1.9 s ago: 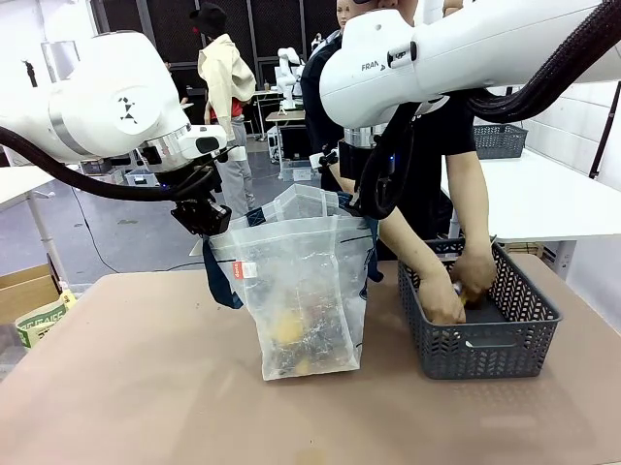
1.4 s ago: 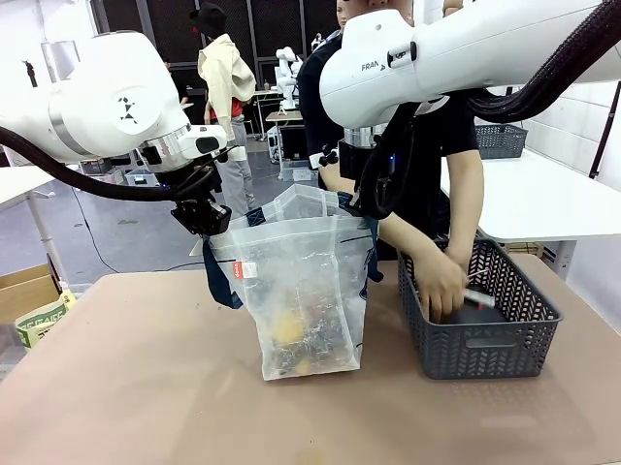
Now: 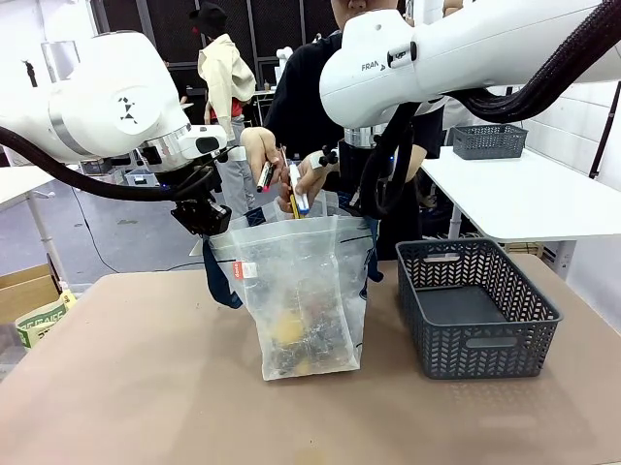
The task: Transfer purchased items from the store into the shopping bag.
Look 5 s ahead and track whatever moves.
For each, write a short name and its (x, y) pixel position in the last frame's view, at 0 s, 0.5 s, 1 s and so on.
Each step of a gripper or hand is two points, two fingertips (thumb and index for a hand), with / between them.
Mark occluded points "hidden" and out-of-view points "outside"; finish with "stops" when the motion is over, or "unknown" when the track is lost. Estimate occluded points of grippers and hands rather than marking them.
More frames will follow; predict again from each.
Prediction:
dark gray plastic basket: (475, 309) (475, 309) (475, 309) (475, 309) (475, 309) (475, 309) (475, 309) (477, 297) (484, 234) (498, 191) (511, 167)
white marker with red end: (266, 174) (274, 216) (276, 351) stops
white marker with blue end: (298, 188) (297, 218) (307, 357) (313, 361) stops
yellow and black pencil: (290, 189) (296, 291) (301, 315) stops
hand on the left: (275, 165)/(271, 184) (282, 193)/(272, 211) (282, 158)/(265, 189) outside outside outside outside outside (408, 194)/(409, 213) (429, 178)/(434, 201) (450, 163)/(460, 187)
hand on the right: (298, 191)/(285, 206) (305, 205)/(292, 216) (334, 189)/(337, 223) (411, 234)/(419, 244) (427, 239)/(433, 252) (436, 244)/(440, 258) (435, 243)/(438, 258) (443, 232)/(443, 248) (443, 187)/(443, 202) (449, 161)/(448, 173) (457, 152)/(453, 162)

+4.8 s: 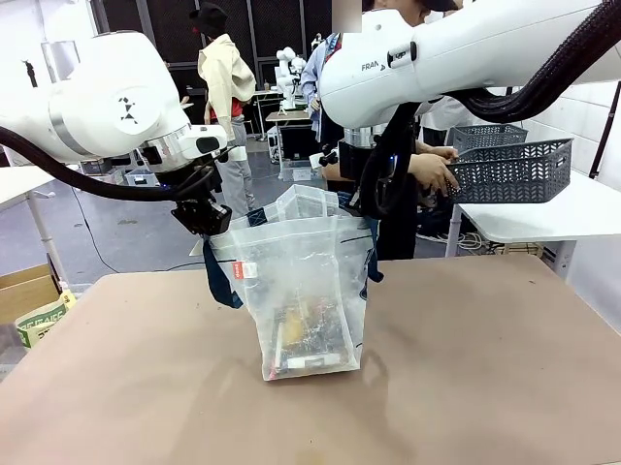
dark gray plastic basket: (509, 172) (513, 160) (518, 152) (522, 158) (527, 166) (527, 168) (524, 168) (521, 172) (514, 192) (500, 205) (494, 206)
thin dark pencil: hidden hidden hidden hidden hidden hidden hidden hidden hidden (295, 209) (296, 304)
hand on the left: (449, 163)/(458, 189) (452, 164)/(463, 184) (456, 164)/(468, 182) (459, 164)/(472, 184) (465, 165)/(477, 184) (472, 163)/(483, 180) (479, 161)/(487, 175) (485, 160)/(490, 171) outside (299, 184)/(292, 195) (312, 142)/(306, 157)
hand on the right: (456, 152)/(452, 163) (458, 151)/(454, 161) (461, 151)/(457, 160) (464, 151)/(460, 161) (468, 153)/(463, 162) outside outside outside (465, 173)/(455, 183) (451, 174)/(449, 185) (444, 176)/(443, 187)

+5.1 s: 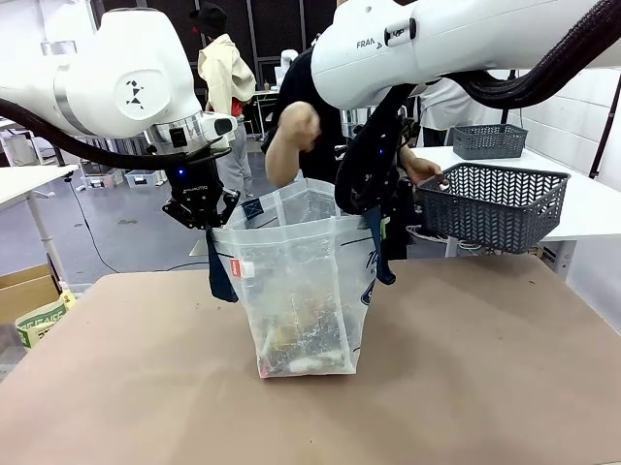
dark gray plastic basket: (493, 205) (507, 179) (529, 167) (550, 177) (555, 180) stops
hand on the left: (315, 132)/(310, 147) (432, 158)/(445, 178) (487, 161)/(505, 177) (521, 167)/(538, 183) (520, 177)/(531, 191) (472, 212)/(465, 225) (417, 258)/(408, 267) outside outside outside outside
hand on the right: (443, 176)/(441, 187) (452, 158)/(448, 167) (475, 153)/(471, 161) (506, 161)/(499, 170) (501, 168)/(496, 181) (457, 171)/(450, 179) outside outside outside outside outside
robot's left gripper: (218, 244)/(217, 244) (218, 244)/(217, 244) (218, 244)/(217, 244) (218, 244)/(217, 244) (218, 244)/(217, 244) (218, 244)/(217, 244) (218, 244)/(217, 244) (218, 244)/(217, 244) (220, 243)/(219, 244) (238, 240)/(237, 240) (253, 241)/(253, 241)
robot's right gripper: (379, 238)/(379, 238) (379, 238)/(379, 238) (379, 238)/(379, 238) (379, 238)/(379, 238) (379, 238)/(379, 238) (379, 238)/(379, 238) (379, 238)/(379, 238) (379, 238)/(379, 238) (377, 239)/(376, 239) (354, 245)/(353, 245) (338, 243)/(338, 243)

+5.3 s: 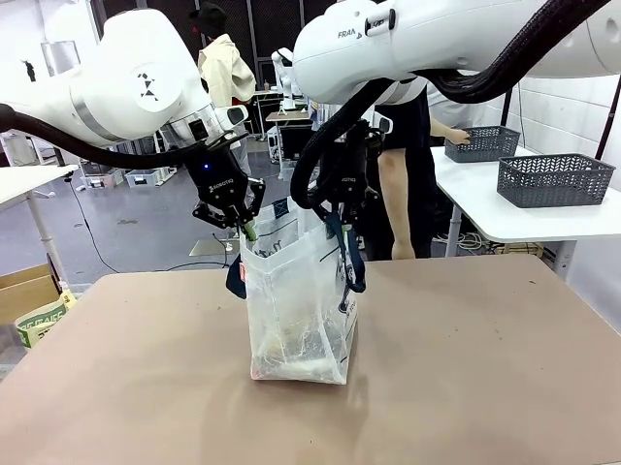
translucent shopping bag with navy handles: (298, 289) (304, 289) (306, 293) (305, 299) stops
dark gray plastic basket: (482, 144) (483, 152) (504, 159) (518, 161) stops
white marker with red end: (261, 354) (267, 353) (274, 354) (274, 355) (278, 357) (280, 360) (281, 363) stops
white marker with blue end: (306, 367) (313, 363) (317, 358) (316, 358) (321, 358) stops
second person's hand: (467, 134)/(470, 142) (465, 142)/(468, 150) (484, 148)/(489, 158) (500, 149)/(501, 159) (503, 146)/(500, 158) outside outside outside outside outside outside
robot's left gripper: (253, 240)/(252, 241) (268, 236)/(267, 236) (279, 239)/(278, 240) (290, 237)/(290, 237) (292, 238)/(291, 239) (294, 246)/(293, 247) (294, 244)/(293, 244) (298, 242)/(290, 246) (307, 227)/(278, 245) (314, 214)/(273, 242) (317, 232)/(275, 259)
robot's right gripper: (339, 244)/(338, 244) (335, 238)/(334, 238) (320, 236)/(320, 236) (308, 239)/(308, 239) stops

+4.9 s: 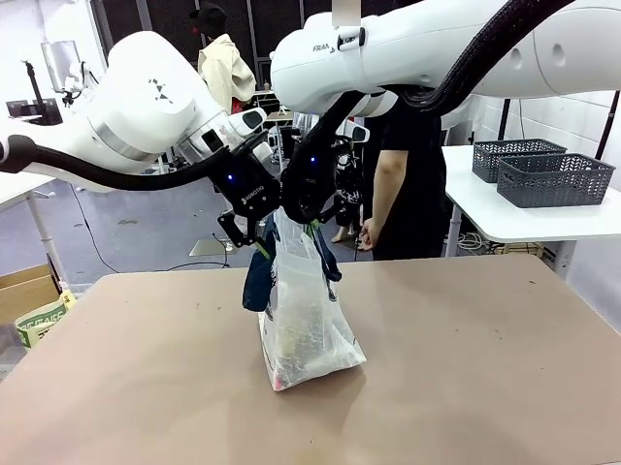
hand on the left: (362, 237)/(363, 249) (367, 235)/(370, 248) (369, 236)/(373, 249) (372, 237)/(375, 250) (369, 237)/(373, 250) (366, 240)/(369, 252) (364, 243)/(368, 256) (365, 244)/(369, 257) (364, 244)/(368, 257) (363, 242)/(367, 254) (361, 238)/(365, 251)
robot's left gripper: (316, 228)/(274, 255) (321, 240)/(279, 265) (313, 249)/(285, 264) (300, 256)/(293, 259) (296, 255)/(295, 256) stops
robot's right gripper: (306, 241)/(306, 241) (306, 242)/(306, 242) (306, 243)/(305, 243) (305, 243)/(305, 243) (305, 242)/(304, 242) (316, 229)/(301, 226) (353, 212)/(316, 203) (392, 189)/(359, 192) (411, 185)/(388, 192) (400, 179)/(385, 187) (402, 178)/(406, 189)

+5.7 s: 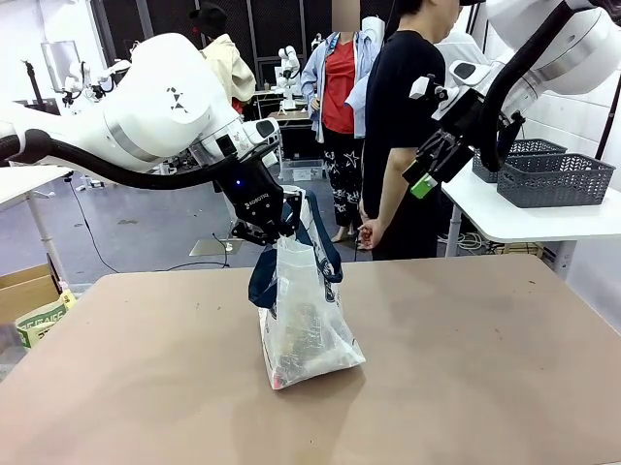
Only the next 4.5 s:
translucent shopping bag with navy handles: (305, 295) (283, 282) (262, 269) (230, 247) (168, 232) (120, 245) (118, 252) (94, 263) (76, 270) (80, 277)
white marker with red end: (281, 363) (257, 346) (234, 330) (219, 320) hidden hidden hidden hidden hidden hidden
white marker with blue end: (321, 361) (297, 346) (273, 330) (235, 312) (199, 299) hidden hidden hidden hidden hidden
robot's left gripper: (296, 256)/(295, 257) (290, 257)/(289, 257) (266, 238)/(265, 238) (218, 199)/(217, 199) (136, 189)/(135, 189) (87, 208)/(86, 208) (91, 218)/(90, 218) (59, 229)/(58, 229) (48, 242)/(47, 242) (46, 249)/(45, 249)

